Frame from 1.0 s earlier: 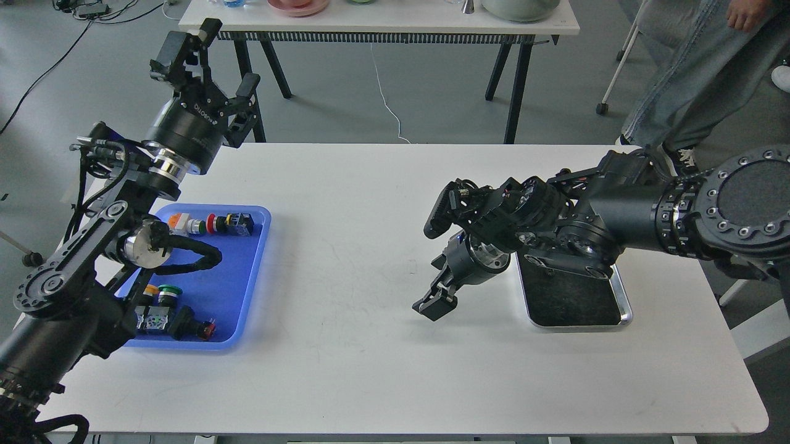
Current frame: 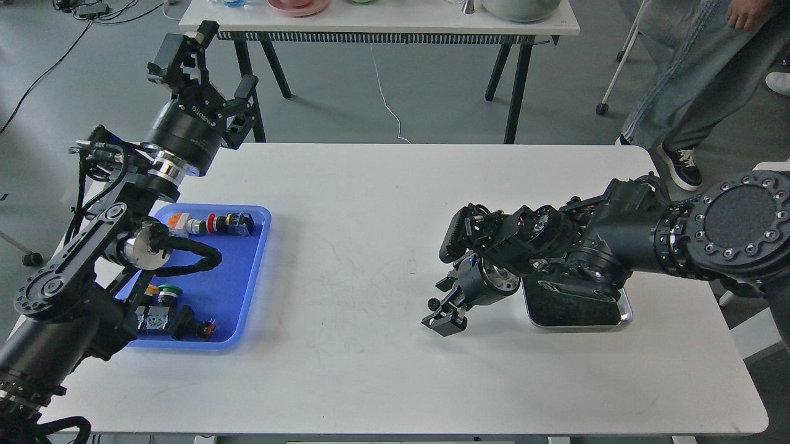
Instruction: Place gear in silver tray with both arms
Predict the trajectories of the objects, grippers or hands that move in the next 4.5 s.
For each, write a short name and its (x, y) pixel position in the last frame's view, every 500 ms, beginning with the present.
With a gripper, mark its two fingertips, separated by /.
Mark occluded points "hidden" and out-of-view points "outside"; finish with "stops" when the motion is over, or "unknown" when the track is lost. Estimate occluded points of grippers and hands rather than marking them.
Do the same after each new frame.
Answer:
small black gear: (433, 303) (433, 303) (433, 303) (434, 303) (434, 301) (452, 263) (573, 252) (587, 252) (561, 259) (549, 286)
robot's right gripper: (428, 324)/(441, 291) (427, 317)/(437, 291) (430, 317)/(439, 295) (430, 309)/(433, 301) (435, 306)/(436, 303) (436, 271)/(437, 268) (589, 246)/(590, 243) (569, 247)/(571, 244) (558, 261)/(568, 246) (543, 224)/(576, 202)

